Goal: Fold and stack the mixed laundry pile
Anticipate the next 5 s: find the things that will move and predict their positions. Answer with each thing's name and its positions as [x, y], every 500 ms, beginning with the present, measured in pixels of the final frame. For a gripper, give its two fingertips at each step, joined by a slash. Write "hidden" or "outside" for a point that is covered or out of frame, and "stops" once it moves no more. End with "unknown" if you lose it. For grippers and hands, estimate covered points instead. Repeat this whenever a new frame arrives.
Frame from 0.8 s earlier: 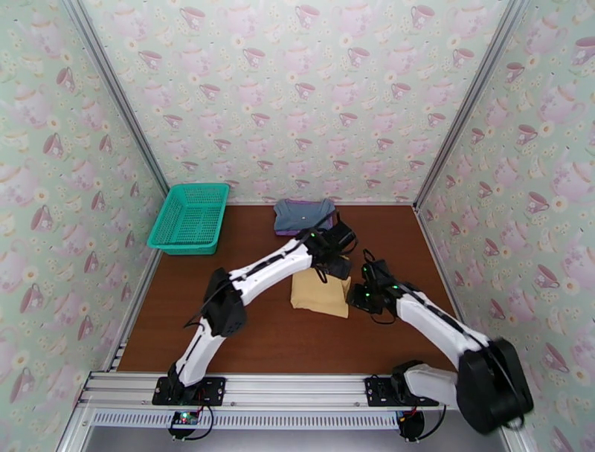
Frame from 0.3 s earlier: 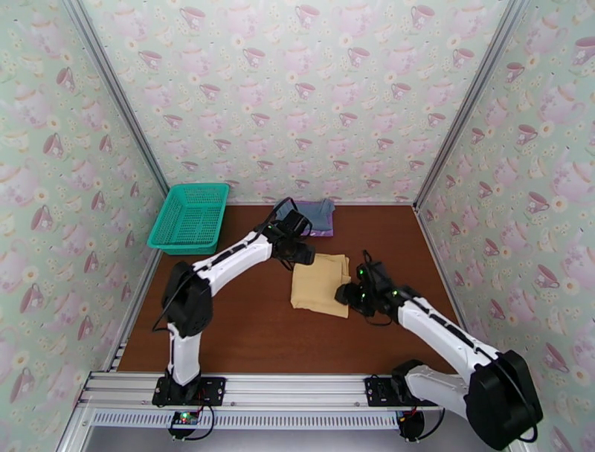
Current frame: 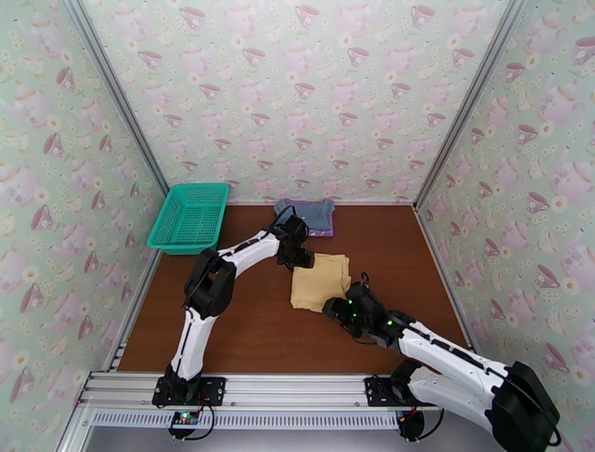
folded yellow garment: [321, 285] [324, 286] [311, 293] [303, 288] [297, 281] [297, 284] [301, 260] [305, 236] [304, 204] [304, 210] [304, 213]
left gripper: [309, 267]/[298, 269] [305, 271]/[301, 272] [284, 291]/[282, 292] [284, 285]/[281, 287] [286, 286]/[282, 287] [290, 282]/[286, 284] [290, 260]/[287, 261] [290, 238]/[287, 239] [292, 206]/[289, 207] [291, 215]/[288, 216] [284, 210]/[280, 216]
right gripper: [325, 312]/[333, 317] [316, 301]/[322, 309] [317, 303]/[321, 312] [314, 305]/[318, 310] [314, 286]/[317, 287] [315, 286]/[318, 288] [319, 262]/[322, 264] [324, 238]/[326, 239] [321, 206]/[324, 207] [319, 214]/[322, 215] [324, 209]/[328, 214]

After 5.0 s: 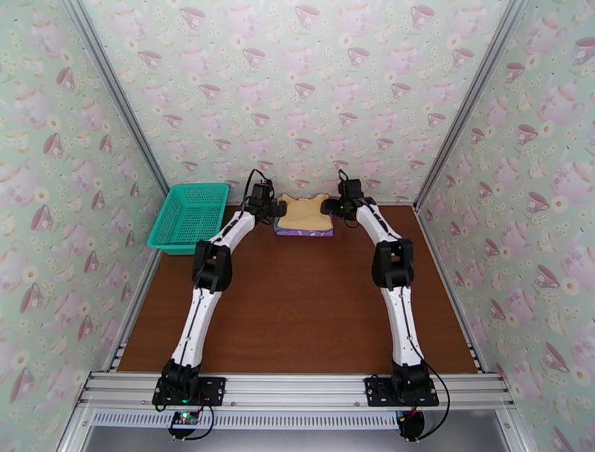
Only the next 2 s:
left gripper: [284, 210]/[280, 216] [231, 195]/[189, 198] [223, 251]/[187, 255] [220, 255]/[183, 259] [218, 257]/[181, 262]
right gripper: [324, 209]/[328, 214] [368, 222]/[406, 226] [364, 266]/[402, 270] [364, 258]/[401, 262] [364, 254]/[401, 257]

